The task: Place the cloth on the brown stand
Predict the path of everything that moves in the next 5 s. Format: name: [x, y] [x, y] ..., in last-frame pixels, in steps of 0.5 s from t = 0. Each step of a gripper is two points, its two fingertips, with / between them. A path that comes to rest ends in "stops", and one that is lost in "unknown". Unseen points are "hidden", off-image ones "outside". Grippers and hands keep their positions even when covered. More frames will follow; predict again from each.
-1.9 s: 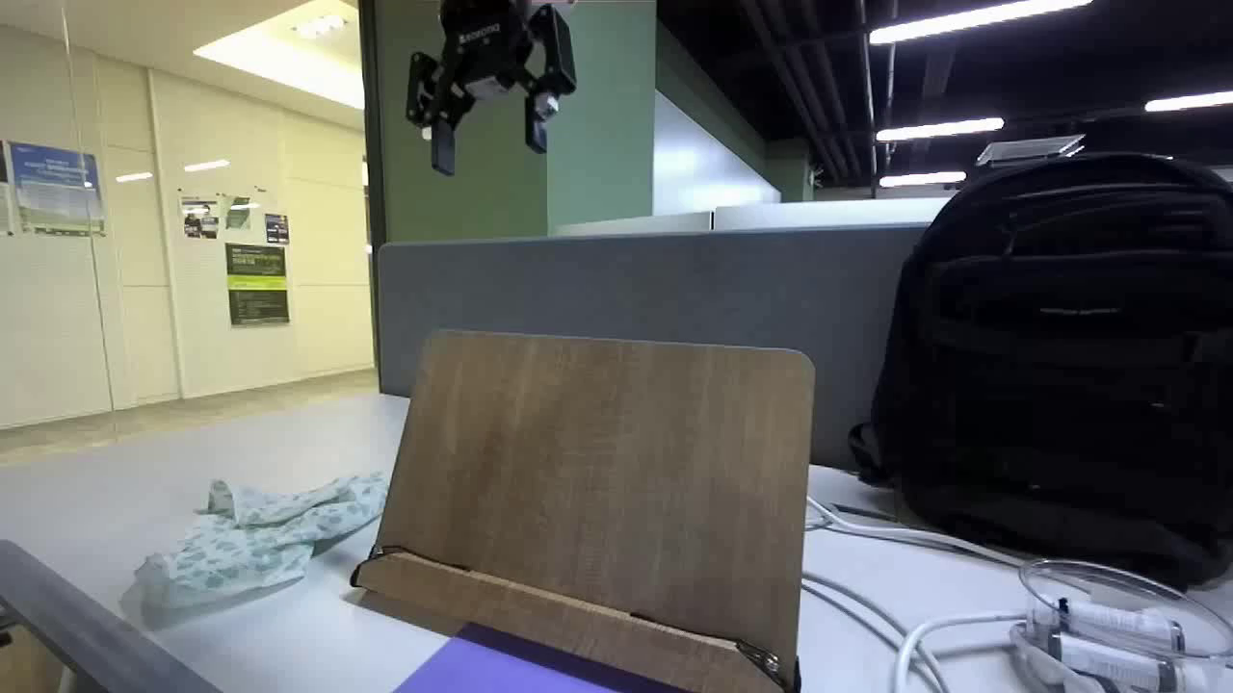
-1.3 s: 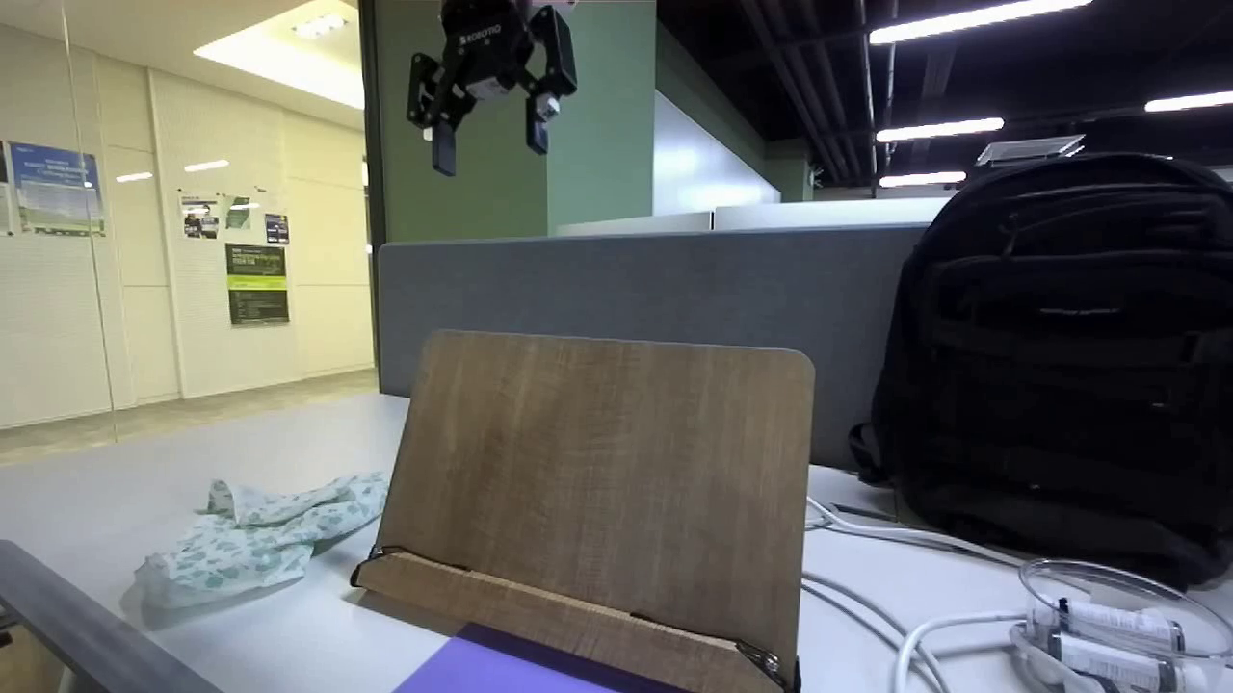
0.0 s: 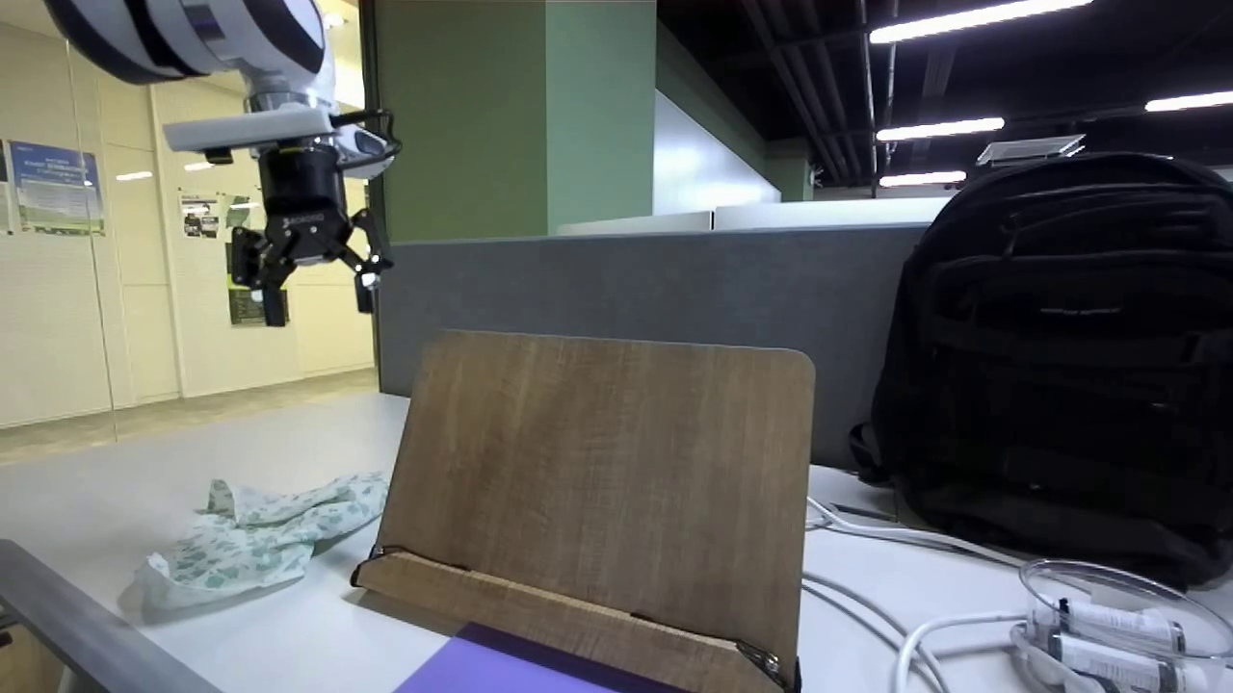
white cloth with green floral print: [262, 537] [262, 537] [262, 537] [262, 537] [262, 537] [262, 537] [262, 538] [262, 539] [261, 539] [275, 509] [325, 420]
gripper: [365, 313]/[282, 325] [302, 389]/[210, 397] [296, 406]/[203, 414] [285, 461]/[190, 469] [297, 498]/[203, 508] [290, 514]/[198, 525] [303, 519]/[216, 532] [282, 542]/[222, 551] [270, 540]/[256, 542] [287, 480]/[286, 481] [319, 326]/[318, 326]

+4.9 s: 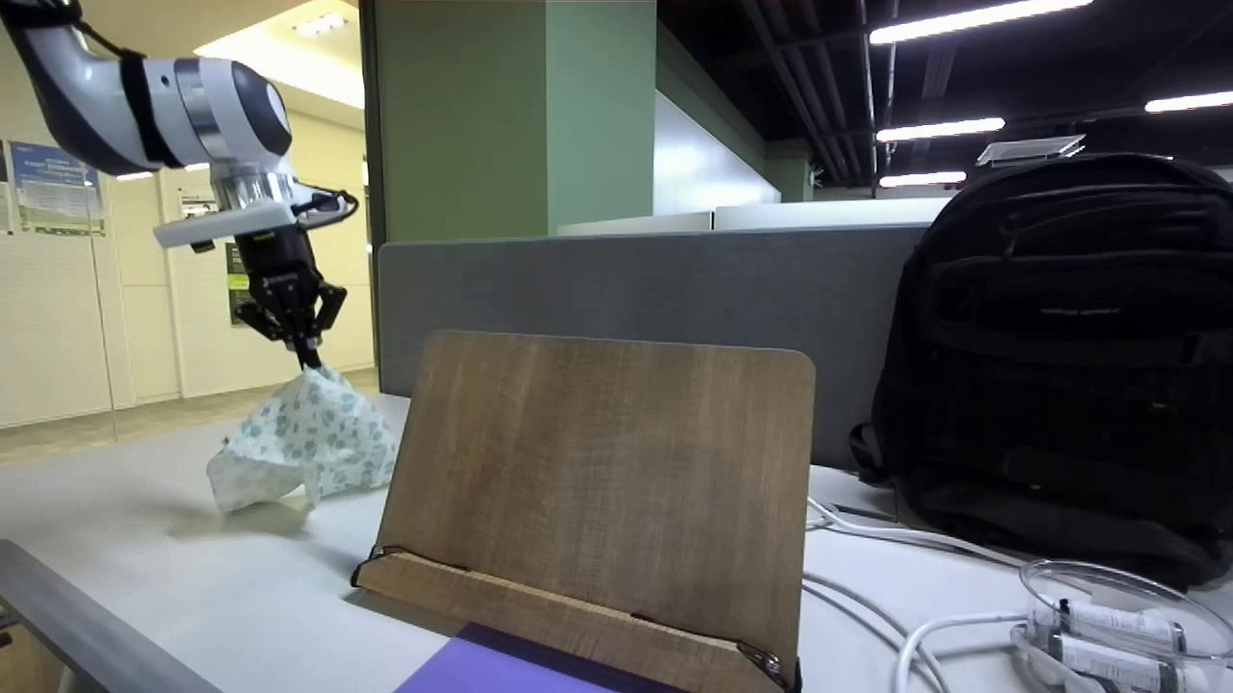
white cloth with green floral print: [308, 445] [372, 354] [436, 263] [485, 202] [479, 252] [514, 265] [507, 290] [499, 315] [493, 341] [489, 371] [489, 401]
gripper: [312, 368]/[311, 369] [362, 208]/[361, 208] [438, 74]/[438, 75] [484, 98]/[484, 98] [476, 147]/[475, 148] [505, 146]/[504, 146] [495, 173]/[494, 173] [476, 219]/[475, 219] [467, 260]/[466, 260] [470, 313]/[469, 313] [487, 357]/[459, 355]

